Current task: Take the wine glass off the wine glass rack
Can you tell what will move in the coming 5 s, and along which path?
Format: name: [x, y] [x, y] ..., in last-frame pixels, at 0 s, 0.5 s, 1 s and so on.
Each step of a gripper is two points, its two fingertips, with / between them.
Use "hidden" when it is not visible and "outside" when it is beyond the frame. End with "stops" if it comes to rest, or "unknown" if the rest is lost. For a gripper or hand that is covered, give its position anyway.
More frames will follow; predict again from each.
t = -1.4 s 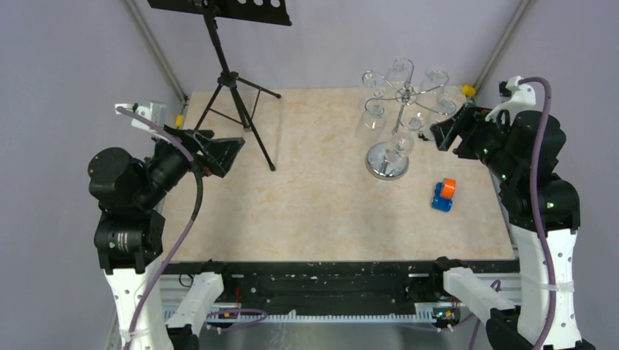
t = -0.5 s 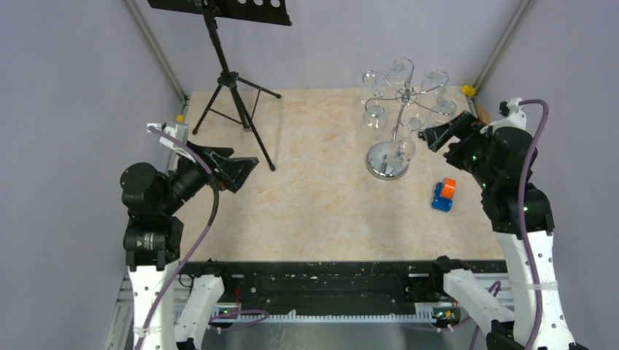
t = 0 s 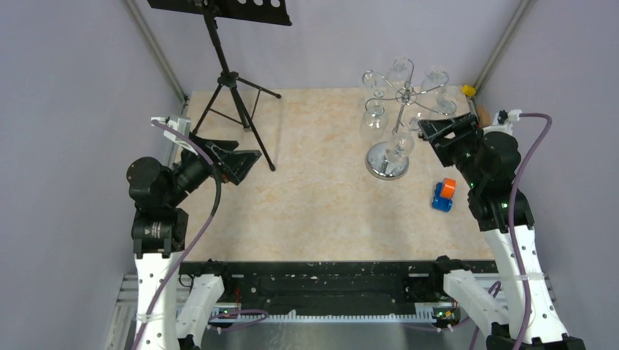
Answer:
clear wine glass: [404, 140] [408, 142] [411, 143] [413, 143] [406, 139] [400, 135] [415, 133] [423, 151] [393, 161] [360, 171] [338, 164]
robot's left gripper: [239, 140]/[259, 149] [239, 139]/[260, 147] [238, 138]/[259, 145] [237, 138]/[258, 145] [237, 138]/[258, 145] [237, 138]/[258, 144] [243, 139]/[262, 146] [261, 143]/[277, 153] [312, 155]/[324, 174] [330, 152]/[340, 177] [320, 152]/[329, 181]
robot's right gripper: [422, 121]/[429, 134] [425, 122]/[427, 128] [426, 121]/[426, 121] [425, 123]/[425, 123] [426, 122]/[426, 122] [413, 116]/[413, 116] [430, 113]/[430, 113] [441, 130]/[441, 130] [415, 153]/[415, 153] [384, 151]/[384, 151] [345, 150]/[345, 150]

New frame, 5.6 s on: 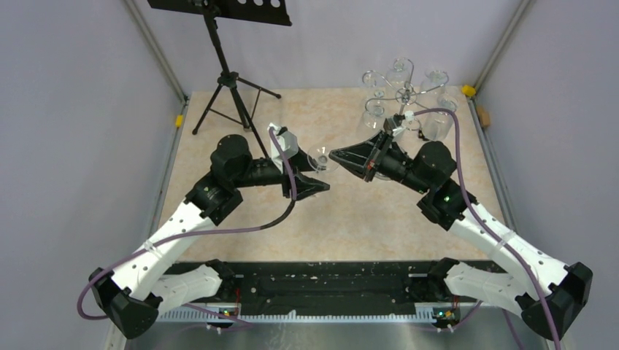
clear wine glass: [317, 172] [313, 183] [296, 148] [281, 127] [275, 126] [271, 128] [270, 125] [292, 112] [300, 141] [303, 148] [303, 151]
robot's left gripper: [327, 169]/[330, 186] [328, 175]/[328, 176] [309, 131]/[309, 131] [267, 104]/[267, 104] [261, 104]/[262, 104] [257, 110]/[257, 110] [259, 115]/[262, 118] [243, 146]/[256, 144] [225, 158]/[251, 151] [229, 162]/[256, 157] [222, 164]/[249, 158]
robot's right gripper: [330, 154]/[330, 154] [329, 149]/[328, 156] [350, 141]/[346, 149] [325, 143]/[321, 149] [313, 140]/[308, 141] [297, 140]/[297, 140] [293, 136]/[293, 136] [304, 120]/[305, 120] [302, 154]/[303, 154] [307, 165]/[308, 165] [295, 160]/[295, 160]

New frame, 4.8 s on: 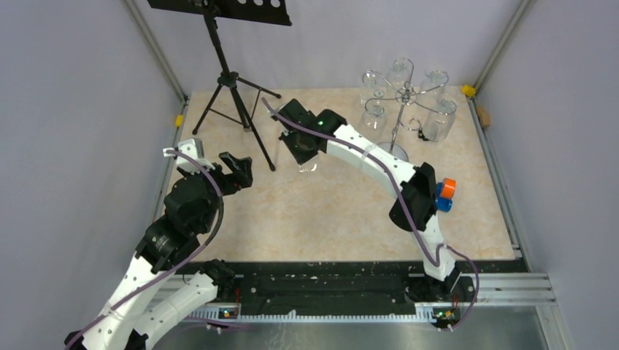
robot's left gripper: [223, 163]/[250, 157] [224, 164]/[251, 158] [227, 162]/[254, 157] [227, 162]/[254, 157] [232, 162]/[260, 159] [248, 163]/[275, 168] [266, 170]/[290, 178] [269, 167]/[292, 174] [275, 157]/[300, 163] [277, 154]/[301, 160] [279, 154]/[303, 160]
robot's right gripper: [300, 160]/[300, 160] [292, 161]/[293, 161] [285, 150]/[294, 145] [285, 142]/[294, 137] [280, 138]/[292, 132] [336, 86]/[359, 82] [376, 110]/[396, 117] [397, 99]/[406, 104] [379, 101]/[392, 107] [377, 101]/[385, 105] [379, 103]/[383, 105]

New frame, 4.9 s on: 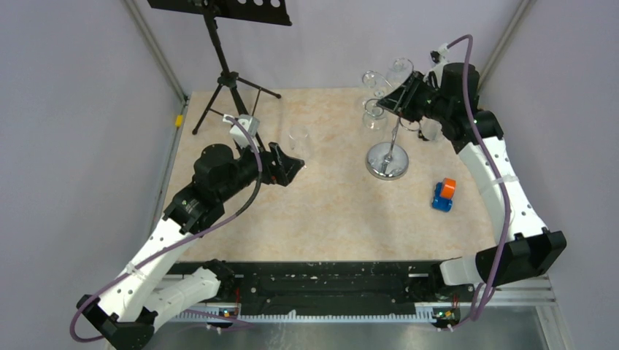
robot's right gripper: [378, 103]/[383, 105] [379, 105]/[380, 105] [381, 104]/[382, 104] [381, 101]/[382, 101] [380, 99]/[380, 100] [372, 96]/[372, 97] [374, 92]/[374, 93] [386, 95]/[387, 95] [393, 100]/[393, 100] stops

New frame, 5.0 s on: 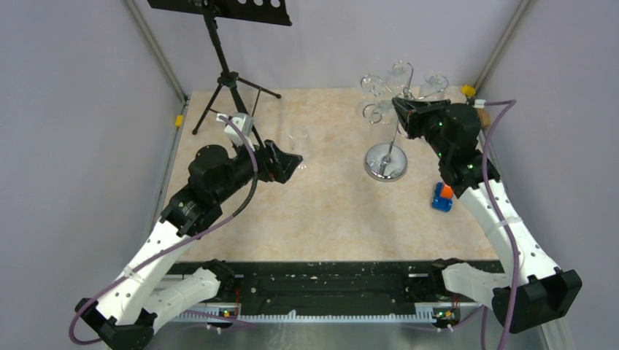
clear patterned wine glass: [381, 122] [383, 126] [382, 131] [374, 135] [361, 132] [355, 131] [352, 131] [348, 133] [315, 133] [283, 164] [311, 164]
robot's left gripper: [277, 150]/[301, 156] [288, 145]/[310, 150] [304, 138]/[322, 141] [311, 142]/[325, 142] [344, 143]/[338, 133] [345, 139]/[338, 135] [336, 135]/[335, 134] [335, 136]/[333, 136] [311, 131]/[311, 131] [284, 167]/[286, 167] [319, 166]/[321, 166]
robot's right gripper: [394, 100]/[394, 101] [394, 104]/[394, 104] [396, 110]/[396, 110] [390, 114]/[390, 114] [383, 110]/[383, 111] [382, 113]/[381, 114] [383, 116]/[382, 116] [387, 111]/[374, 122] [371, 125]/[367, 136] [377, 133]/[385, 138] [401, 139]/[416, 143]

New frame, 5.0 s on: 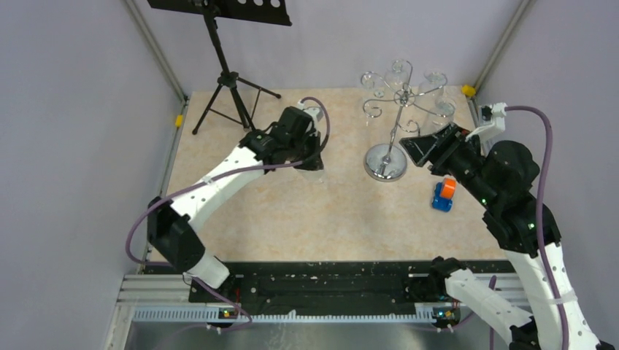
clear patterned wine glass: [311, 164] [319, 160] [327, 156] stops
robot's left gripper: [319, 165]/[321, 165] [332, 155]/[334, 155] [332, 152]/[334, 153] [331, 155]/[334, 156] [331, 146]/[341, 146] [314, 134]/[338, 134] [293, 135]/[317, 135] [285, 136]/[310, 138] stops
robot's right gripper: [402, 139]/[416, 143] [427, 133]/[443, 140] [430, 135]/[447, 142] [431, 136]/[447, 143] [431, 135]/[449, 143] [420, 104]/[450, 113] [454, 93]/[478, 107] [456, 104]/[466, 117] [454, 102]/[461, 113] [452, 104]/[456, 109] [454, 100]/[454, 100]

